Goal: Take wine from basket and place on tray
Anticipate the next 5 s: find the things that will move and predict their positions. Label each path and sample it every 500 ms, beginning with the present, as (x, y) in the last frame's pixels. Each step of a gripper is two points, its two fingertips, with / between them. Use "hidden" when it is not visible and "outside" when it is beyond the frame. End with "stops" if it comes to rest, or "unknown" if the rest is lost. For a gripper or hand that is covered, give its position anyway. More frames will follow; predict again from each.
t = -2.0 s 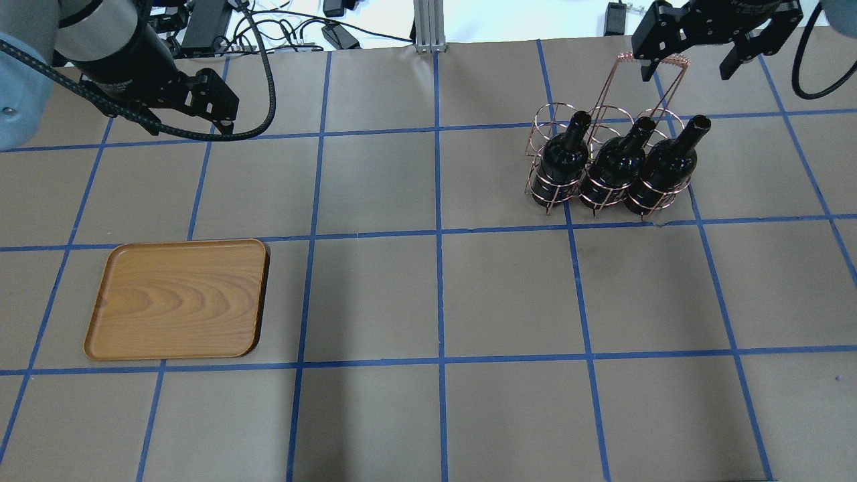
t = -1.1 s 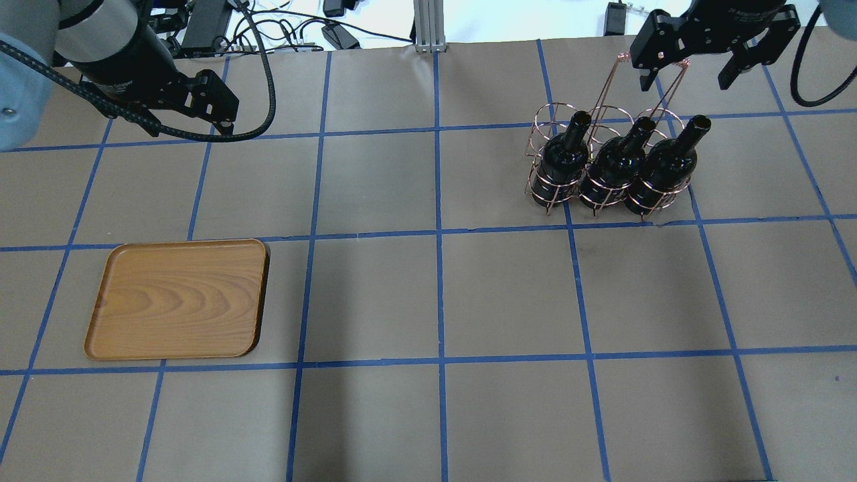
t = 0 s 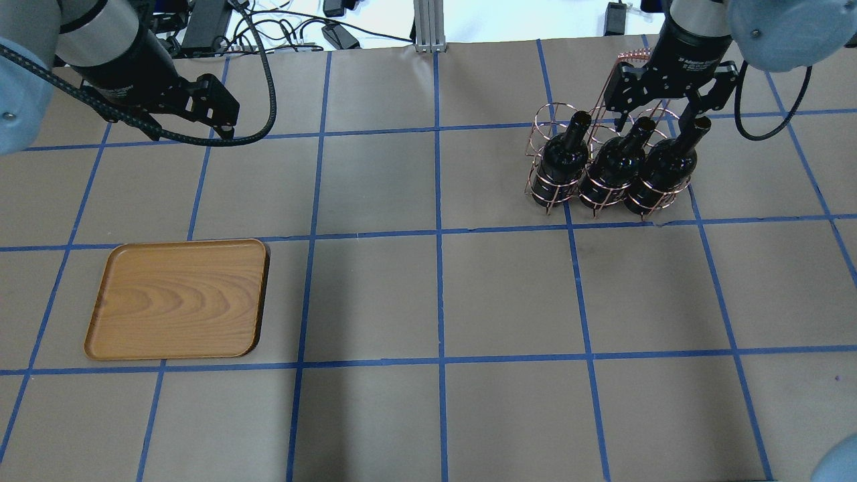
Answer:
dark wine bottle: (617, 162) (618, 162) (624, 159) (645, 142) (669, 145) (649, 206) (555, 256) (491, 243) (400, 228) (381, 243) (384, 256)
robot's right gripper: (619, 131)/(679, 131) (621, 134)/(673, 134) (637, 132)/(659, 132) (659, 104)/(684, 103) (697, 85)/(726, 84) (672, 176)/(702, 175) (554, 227)/(580, 229) (462, 205)/(486, 210) (392, 200)/(414, 207) (370, 216)/(392, 221) (372, 230)/(394, 235)

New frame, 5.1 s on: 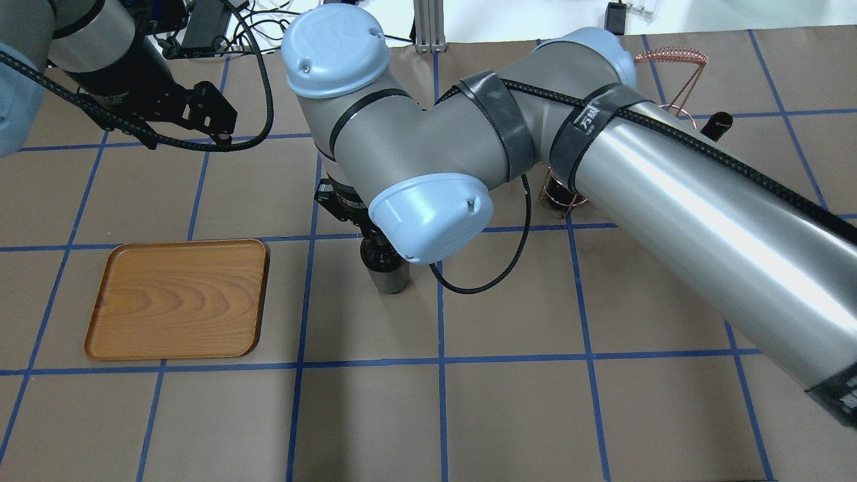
robot's left gripper: (159, 146)/(226, 148) (159, 146)/(226, 148) (159, 146)/(227, 148) (159, 146)/(226, 148) (159, 146)/(226, 148) (159, 146)/(227, 148) (160, 149)/(228, 151) (163, 151)/(230, 153) (221, 181)/(290, 178) (310, 224)/(378, 218) (336, 226)/(397, 221)
robot's right gripper: (372, 232)/(394, 237) (370, 239)/(392, 244) (366, 238)/(391, 243) (353, 208)/(415, 222) (437, 164)/(504, 174) (597, 117)/(675, 117) (669, 114)/(750, 106) (662, 116)/(744, 118) stops

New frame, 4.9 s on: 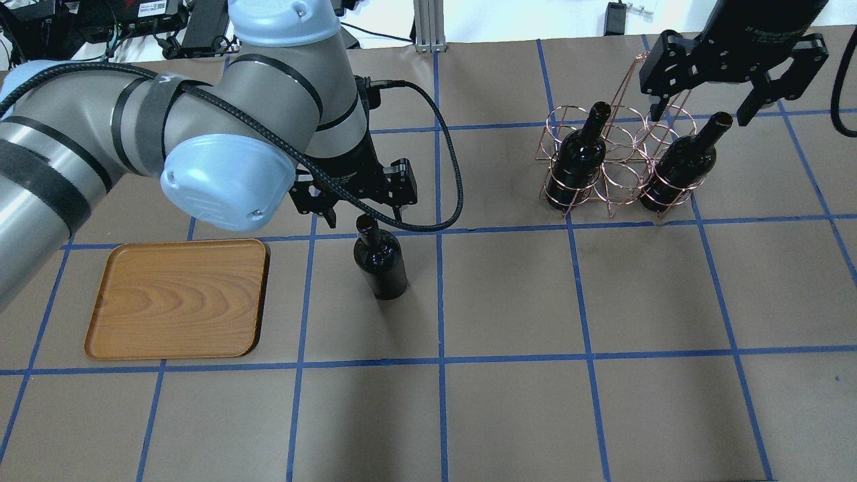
dark wine bottle: (380, 261) (380, 261) (380, 261) (380, 261) (380, 261) (374, 255) (340, 251) (229, 279) (154, 287) (125, 284) (133, 276)
robot's left gripper: (335, 226)/(396, 220) (346, 230)/(397, 226) (355, 233)/(387, 231) (354, 240)/(388, 237) (356, 247)/(385, 245) (350, 233)/(372, 231) (300, 243)/(324, 242) (186, 255)/(212, 257) (76, 269)/(98, 271) (59, 270)/(79, 272) (67, 265)/(87, 267)

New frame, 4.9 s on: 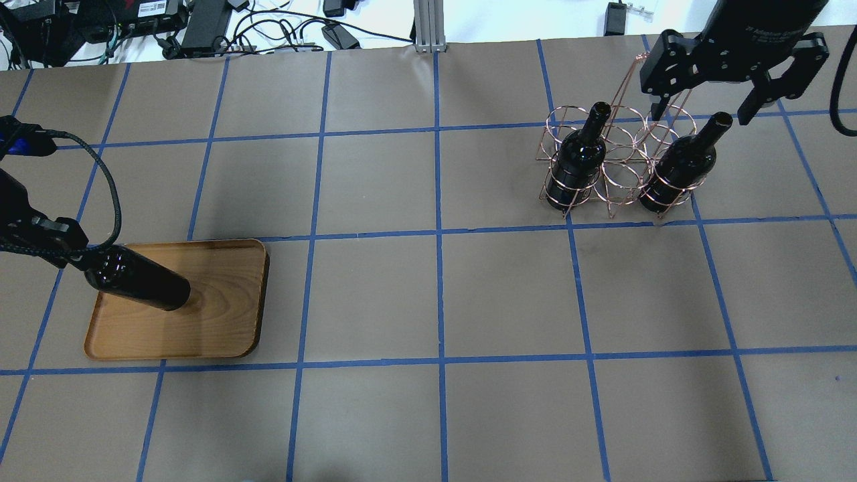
robot's left gripper: (67, 265)/(87, 267) (66, 265)/(89, 267) (40, 249)/(85, 253) (22, 185)/(94, 186) (50, 122)/(123, 116) (108, 138)/(179, 137) (120, 132)/(193, 131) (128, 133)/(201, 130) stops

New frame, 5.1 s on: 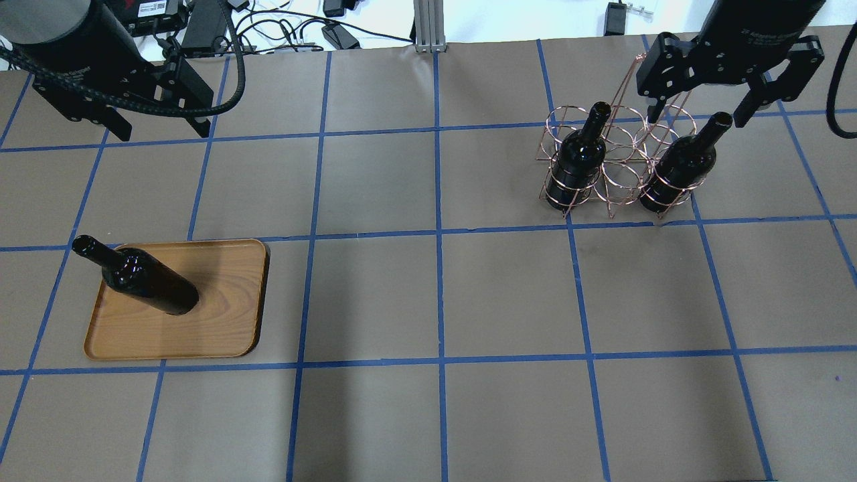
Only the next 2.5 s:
robot's right gripper: (654, 117)/(735, 121) (654, 99)/(735, 102) (654, 95)/(735, 99) (654, 97)/(735, 101) stops

